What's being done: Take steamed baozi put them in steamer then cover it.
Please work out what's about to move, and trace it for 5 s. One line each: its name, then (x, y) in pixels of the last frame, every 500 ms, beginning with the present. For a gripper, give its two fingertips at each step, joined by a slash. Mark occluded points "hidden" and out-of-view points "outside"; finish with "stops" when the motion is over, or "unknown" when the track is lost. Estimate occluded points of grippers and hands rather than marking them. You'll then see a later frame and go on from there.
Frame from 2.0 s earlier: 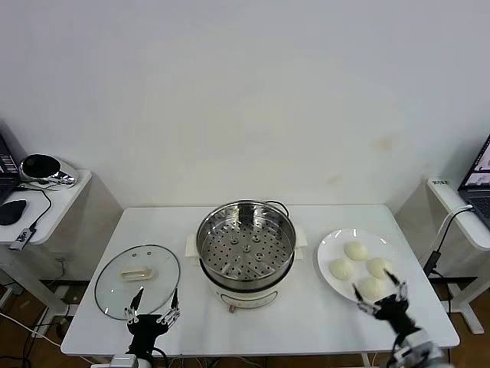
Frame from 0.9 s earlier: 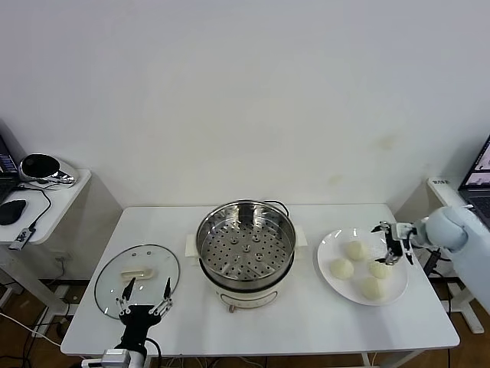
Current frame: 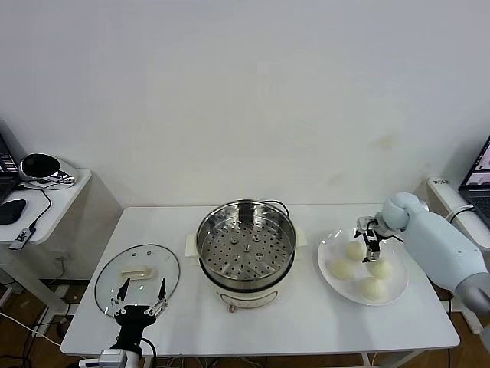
white baozi: (356, 251) (356, 251) (358, 248) (321, 227) (285, 206) (247, 212) (243, 221) stops
robot's left gripper: (130, 277)/(165, 277) (130, 278)/(165, 278) (130, 277)/(165, 278) (133, 273)/(168, 275) (129, 272)/(164, 274) (124, 273)/(160, 274) (123, 272)/(158, 273) (122, 273)/(158, 272) (121, 271)/(158, 271) (131, 267)/(167, 269) (135, 267)/(171, 270)
robot's right gripper: (355, 238)/(361, 261) (354, 241)/(359, 260) (356, 237)/(361, 252) (343, 197)/(349, 215) (274, 187)/(285, 204) (236, 211)/(252, 223) (234, 219)/(252, 226) (234, 219)/(258, 226) (250, 199)/(276, 214) (317, 199)/(333, 225) (356, 226)/(364, 254)

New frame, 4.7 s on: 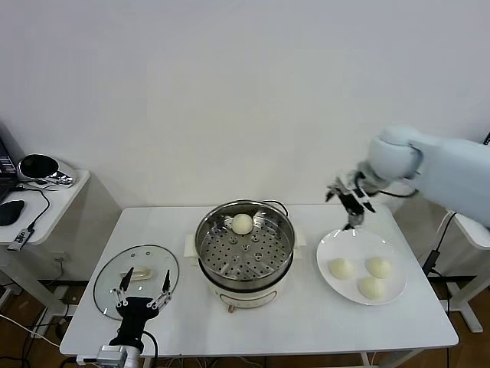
white baozi: (341, 268) (341, 268) (341, 268) (341, 268) (336, 249) (331, 229) (325, 209) (287, 220) (249, 231) (218, 240) (217, 241)
robot's right gripper: (340, 209)/(351, 237) (359, 238)/(366, 265) (346, 252)/(353, 278) (337, 256)/(343, 279) (341, 259)/(346, 277) (350, 235)/(354, 253) (312, 198)/(315, 218) (250, 209)/(252, 229) (225, 226)/(226, 245) (216, 229)/(216, 253) (243, 211)/(247, 238)

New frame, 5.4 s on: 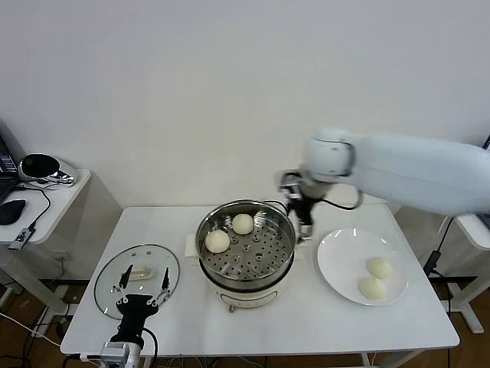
white baozi: (372, 287) (372, 287) (372, 287) (372, 287) (373, 285) (370, 267) (343, 226) (306, 240) (269, 253) (239, 265) (238, 265)
robot's left gripper: (133, 264)/(168, 267) (133, 268)/(168, 271) (130, 270)/(166, 273) (128, 271)/(164, 274) (128, 271)/(164, 273) (128, 269)/(164, 271) (127, 266)/(164, 268) (121, 264)/(158, 266) (115, 265)/(153, 265) stops
robot's right gripper: (302, 218)/(310, 247) (358, 242)/(369, 270) (374, 266)/(386, 294) (372, 274)/(381, 300) (369, 278)/(375, 297) (369, 257)/(375, 276) (330, 201)/(337, 220) (259, 212)/(273, 229) (230, 249)/(250, 260) (228, 265)/(249, 273) (226, 254)/(256, 264)

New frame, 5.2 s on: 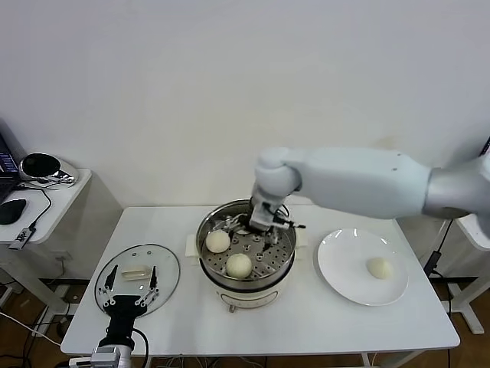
white baozi: (379, 268) (379, 268) (379, 268) (379, 268) (379, 268) (380, 265) (371, 243) (332, 215) (281, 216) (267, 235) (265, 243)
robot's left gripper: (118, 264)/(155, 265) (126, 263)/(163, 266) (130, 263)/(166, 267) (125, 265)/(161, 269) (124, 265)/(160, 269) (124, 266)/(160, 269) (123, 264)/(160, 267) (123, 262)/(160, 265) (117, 261)/(155, 263) stops
robot's right gripper: (236, 238)/(266, 251) (303, 206)/(321, 232) (365, 226)/(376, 254) (385, 248)/(393, 275) (383, 253)/(388, 278) (380, 258)/(383, 277) (380, 239)/(383, 258) (329, 196)/(332, 217) (277, 208)/(279, 229) (270, 228)/(271, 248) (268, 232)/(268, 254)

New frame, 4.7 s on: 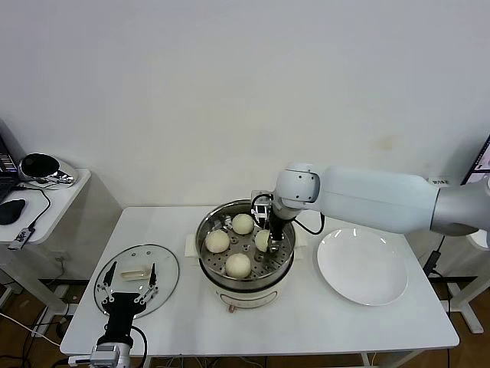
glass lid with cream handle: (137, 281) (137, 281) (137, 281) (137, 281) (137, 281) (137, 281) (137, 281) (137, 281) (137, 280) (129, 274) (114, 266)
robot's left gripper: (117, 260)/(155, 262) (116, 260)/(154, 262) (117, 260)/(155, 262) (120, 266)/(157, 267) (110, 268)/(147, 274) (116, 270)/(133, 287) (128, 262)/(133, 280) (130, 251)/(133, 269) (131, 246)/(133, 262) (135, 251)/(136, 256) (126, 247)/(127, 249)
robot's right gripper: (269, 232)/(269, 251) (268, 225)/(269, 252) (273, 205)/(271, 234) (268, 180)/(253, 208) (355, 200)/(325, 213) (443, 249)/(405, 249) (460, 266)/(421, 262) (464, 271)/(424, 267) (462, 274)/(423, 269) (459, 275)/(421, 270) (458, 275)/(419, 271)

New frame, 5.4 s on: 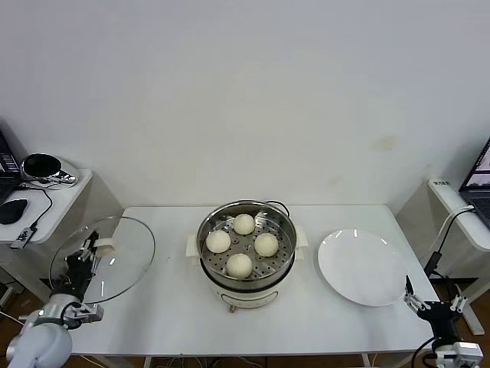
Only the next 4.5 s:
glass lid with cream handle: (103, 259) (143, 238) (205, 236) (234, 234) (238, 236) (242, 238) (246, 240) stops
robot's left gripper: (99, 232)/(100, 234) (126, 205)/(127, 207) (193, 202)/(194, 204) (230, 201)/(230, 203) (241, 205)/(241, 207) (245, 208)/(246, 210) (245, 208)/(246, 211) (247, 210)/(247, 212) (239, 209)/(243, 225) (187, 232)/(215, 254)
robot's right gripper: (448, 275)/(410, 273) (436, 273)/(399, 272) (424, 272)/(388, 272) (422, 274)/(386, 274) (418, 273)/(383, 274) (416, 274)/(381, 274) (414, 274)/(379, 275) (413, 274)/(378, 275) (413, 275)/(378, 276) (407, 277)/(373, 279)

